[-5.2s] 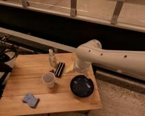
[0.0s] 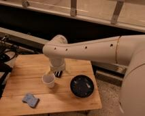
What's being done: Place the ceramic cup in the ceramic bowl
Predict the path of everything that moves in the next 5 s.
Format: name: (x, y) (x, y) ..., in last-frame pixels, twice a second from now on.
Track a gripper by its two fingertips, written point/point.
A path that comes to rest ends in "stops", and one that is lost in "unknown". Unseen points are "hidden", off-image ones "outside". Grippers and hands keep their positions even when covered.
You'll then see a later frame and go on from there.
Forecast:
robot's right gripper: (49, 76)/(69, 74) (48, 76)/(68, 73) (47, 77)/(67, 73) (46, 77)/(66, 73) (45, 79)/(65, 75) (46, 80)/(65, 77) (50, 77)/(68, 76) (49, 77)/(67, 76) (48, 78)/(65, 77) (49, 80)/(66, 78) (50, 81)/(64, 79)

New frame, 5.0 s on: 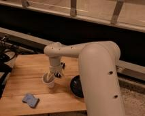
white ceramic cup: (49, 80) (51, 80) (54, 80) (56, 80) (58, 80) (61, 80) (63, 80) (66, 80) (68, 80) (71, 80) (73, 80)
robot's right gripper: (50, 81)/(64, 79) (54, 81)/(59, 80) (55, 79)/(56, 79) (54, 77)/(55, 77) (57, 77)/(58, 77) (61, 79)/(63, 79) (64, 80)/(66, 80) (67, 81)/(68, 81) (69, 79)/(70, 79) (78, 79)/(79, 79) (79, 81)/(80, 81)

